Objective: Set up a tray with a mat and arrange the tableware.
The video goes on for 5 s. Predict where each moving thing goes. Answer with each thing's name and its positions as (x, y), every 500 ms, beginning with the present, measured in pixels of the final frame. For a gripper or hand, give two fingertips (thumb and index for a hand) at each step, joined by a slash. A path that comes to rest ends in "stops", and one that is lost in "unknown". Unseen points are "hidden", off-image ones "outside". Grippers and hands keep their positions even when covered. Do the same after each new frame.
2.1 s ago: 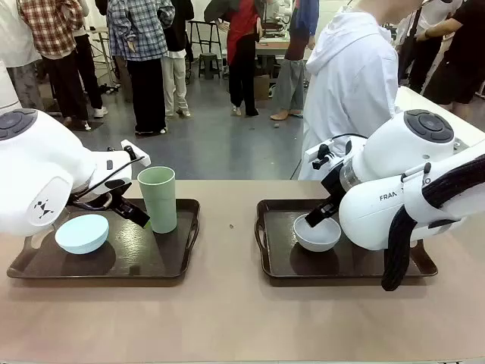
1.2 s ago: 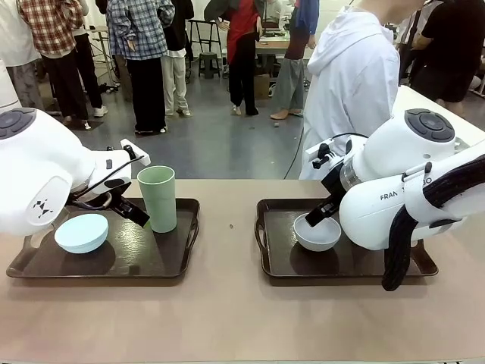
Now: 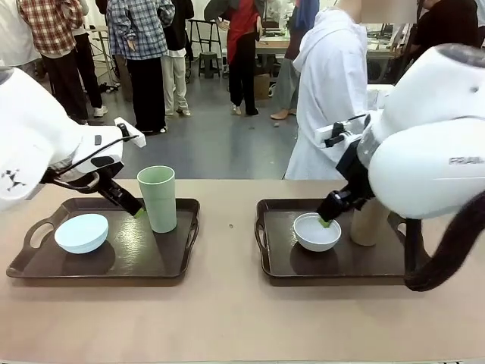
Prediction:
beige cloth mat: hidden hidden (380, 130) (341, 130) (294, 135) (244, 139) (211, 142) (182, 145) (153, 147) (138, 155) (126, 163)
hand on the left: outside (401, 115)/(404, 120) (376, 122)/(379, 129) (325, 127)/(327, 132) (274, 126)/(273, 130) (230, 124)/(225, 127) (196, 127)/(189, 129) (164, 131)/(157, 134) (131, 136)/(124, 138) (113, 144)/(105, 147) (97, 153)/(89, 157)
hand on the right: outside outside (383, 115)/(389, 118) (350, 121)/(356, 123) (311, 130)/(316, 133) (263, 139)/(262, 145) (232, 142)/(230, 149) (205, 143)/(204, 151) (179, 145)/(179, 152) (166, 150)/(167, 157) (157, 155)/(160, 162)
robot's left gripper: (137, 214)/(111, 196) (120, 230)/(93, 214) (121, 232)/(95, 216) (85, 214)/(70, 209) (38, 191)/(27, 202) (7, 182)/(1, 203) outside stops
robot's right gripper: (355, 207)/(324, 223) (402, 229)/(365, 247) (396, 228)/(361, 243) (447, 227)/(412, 220) outside/(469, 192) outside outside stops

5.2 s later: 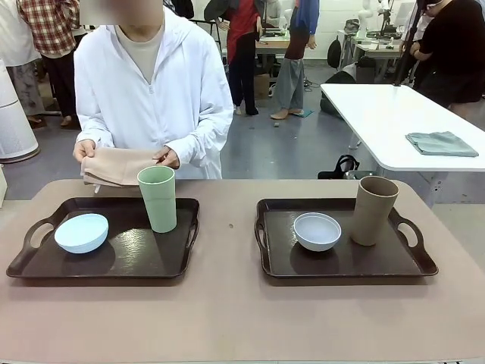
beige cloth mat: (121, 167) (119, 167) (125, 163) (127, 154) (124, 149) (129, 151) (142, 157) (146, 158) stops
hand on the left: (91, 156)/(83, 161) (90, 155)/(82, 159) (97, 150)/(89, 155) (102, 137)/(94, 141) (107, 121)/(99, 124) (121, 116)/(114, 121) (141, 117)/(136, 124) (144, 118)/(139, 126) (143, 120)/(137, 128) (132, 125)/(126, 130) (111, 125)/(103, 128)
hand on the right: (154, 158)/(157, 164) (152, 158)/(155, 164) (159, 153)/(161, 160) (162, 153)/(164, 161) (157, 151)/(156, 161) (151, 139)/(149, 151) (145, 124)/(147, 138) (144, 121)/(147, 132) (145, 122)/(147, 129) (153, 124)/(155, 131) (179, 127)/(180, 135)
robot's left gripper: outside outside outside outside (10, 190)/outside (34, 197)/(6, 203) (60, 207)/(22, 205) (64, 207)/(26, 206) (72, 205)/(35, 202) (68, 210)/(33, 208) (71, 209)/(36, 208)
robot's right gripper: outside outside outside outside outside/(483, 185) (393, 151)/(371, 140) (316, 171)/(293, 176) (309, 172)/(286, 178) (281, 165)/(265, 179) (231, 177)/(228, 192) (211, 175)/(211, 191)

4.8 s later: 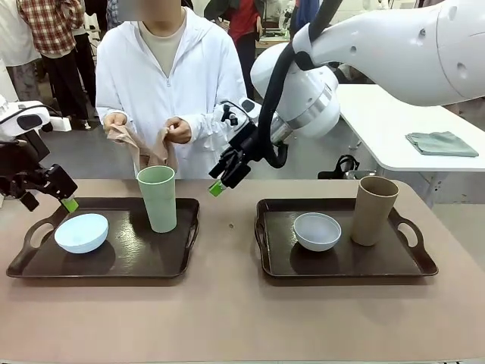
beige cloth mat: (147, 155) (148, 157) (144, 146) (127, 135) (132, 134) (138, 133) (141, 129) (149, 126) (153, 130) (152, 134) (153, 135)
hand on the left: (120, 125)/(113, 129) (97, 125)/(88, 127) (77, 116)/(67, 119) (70, 77)/(73, 91) (97, 82)/(96, 93) (124, 88)/(119, 95) (140, 91)/(132, 96) (141, 91)/(137, 97) (143, 95)/(140, 103) (144, 103)/(140, 110) (141, 105)/(137, 112)
hand on the right: (166, 125)/(167, 133) (199, 130)/(199, 137) (217, 136)/(216, 142) (202, 152)/(199, 162) (180, 131)/(179, 139) (158, 109)/(159, 116) (145, 95)/(147, 101) (148, 95)/(149, 101) (148, 101)/(148, 107) (145, 107)/(147, 113) (154, 107)/(153, 111)
robot's left gripper: (70, 210)/(36, 208) (71, 210)/(36, 208) (66, 214)/(30, 211) (62, 227)/(26, 222) (65, 229)/(30, 222) (70, 233)/(36, 227) (72, 234)/(38, 229) (73, 232)/(38, 229) (67, 234)/(58, 233) (65, 233)/(62, 233) (65, 231)/(63, 231)
robot's right gripper: (214, 178)/(214, 193) (214, 176)/(214, 192) (205, 180)/(204, 198) (191, 191)/(191, 209) (179, 198)/(180, 216) (175, 202)/(175, 219) (167, 202)/(167, 220) (162, 206)/(163, 223) (160, 213)/(161, 223) (158, 216)/(159, 222) (160, 211)/(161, 224)

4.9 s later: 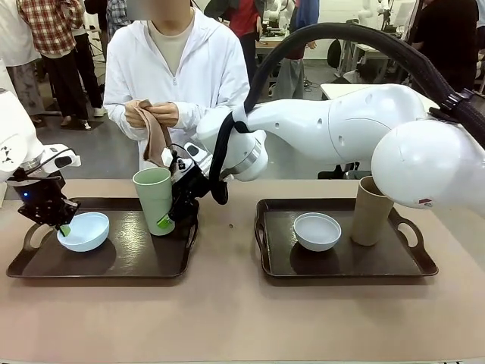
light blue bowl: (83, 231) (83, 231) (64, 204) (53, 187) (45, 177) (44, 175) (44, 175) (44, 175) (44, 175) (44, 175) (53, 183)
green cup: (155, 200) (156, 197) (156, 143) (163, 145) (166, 143) (162, 138) (162, 138) (162, 138) (162, 138) (162, 138) (160, 149)
beige cloth mat: (155, 135) (148, 136) (140, 133) (132, 115) (127, 127) (127, 182) (121, 206) (114, 231) (108, 255) stops
hand on the left: (145, 104)/(142, 111) (121, 108)/(116, 115) (102, 99)/(92, 101) (72, 66)/(72, 71) (48, 74)/(50, 82) (32, 146)/(26, 153) (37, 165)/(31, 171) (42, 184)/(36, 190) (47, 202)/(41, 208) (76, 192)/(69, 196) outside
hand on the right: (148, 107)/(148, 111) (177, 108)/(174, 115) (182, 120)/(179, 127) (192, 81)/(190, 87) (199, 88)/(196, 94) (202, 162)/(196, 171) (200, 177)/(200, 187) (199, 193)/(204, 202) (198, 208)/(208, 217) (195, 197)/(203, 202) outside
robot's left gripper: (65, 233)/(62, 233) (63, 232)/(62, 232) (46, 209)/(44, 209) (19, 174)/(17, 174) stops
robot's right gripper: (159, 216)/(159, 221) (160, 207)/(161, 220) (157, 163)/(158, 175) (165, 150)/(165, 163) (169, 164)/(168, 176) (166, 158)/(165, 171) stops

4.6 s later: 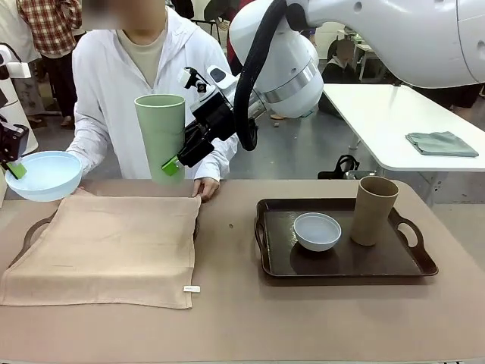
light blue bowl: (44, 175) (56, 184) (68, 194) (79, 201) (89, 204) (98, 207) (108, 215) (110, 218) stops
green cup: (162, 138) (159, 152) (157, 166) (155, 179) (157, 189) (158, 198) (157, 200) stops
robot's left gripper: (20, 175)/(18, 175) (20, 175)/(18, 175) (29, 184)/(27, 184) (60, 205)/(59, 205) (71, 210)/(70, 210) (78, 209)/(77, 210) (88, 217)/(86, 217) (102, 216)/(77, 218) (99, 219)/(79, 221) (102, 216)/(70, 220) (94, 201)/(60, 198)
robot's right gripper: (166, 158)/(166, 171) (166, 158)/(166, 171) (167, 166)/(166, 179) (157, 197)/(156, 211) (159, 201)/(157, 214) (162, 209)/(160, 222) (161, 212)/(160, 225) (161, 209)/(160, 225) (162, 210)/(160, 227) (178, 205)/(174, 220) (221, 203)/(206, 211)

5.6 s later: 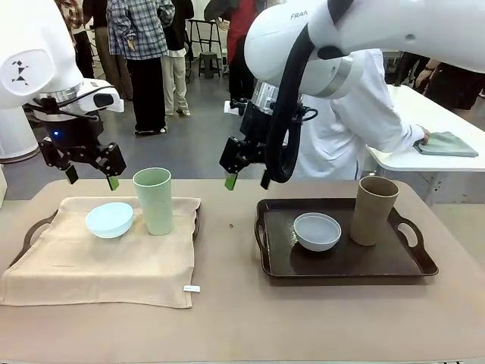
teal cloth mat: (444, 144) (423, 141) (381, 131) (364, 128) hidden hidden (309, 149) (314, 156) (318, 159) (315, 156) (312, 153)
hand on the left: (425, 140)/(430, 136) (414, 129)/(418, 127) (393, 107)/(399, 114) (378, 105)/(383, 111) outside outside (287, 136)/(286, 145) (289, 137)/(287, 146) (291, 137)/(291, 146) (288, 133)/(288, 142) (286, 129)/(286, 138)
hand on the right: outside outside outside (368, 140)/(373, 146) outside outside (339, 134)/(340, 143) (348, 144)/(344, 152) (353, 148)/(349, 155) (349, 142)/(346, 151) (346, 137)/(343, 146)
robot's left gripper: (112, 188)/(75, 182) (122, 181)/(84, 176) (122, 182)/(84, 177) (122, 182)/(84, 177) (124, 182)/(85, 178) (112, 188)/(78, 194) (54, 178)/(30, 196) (34, 160)/(18, 184) (36, 159)/(19, 182) outside outside
robot's right gripper: (262, 188)/(229, 188) (281, 190)/(242, 192) (281, 190)/(243, 192) (281, 190)/(243, 192) (285, 189)/(246, 191) (370, 185)/(330, 176) (447, 190)/(417, 163) (444, 202)/(421, 169) (443, 206)/(422, 171) outside outside

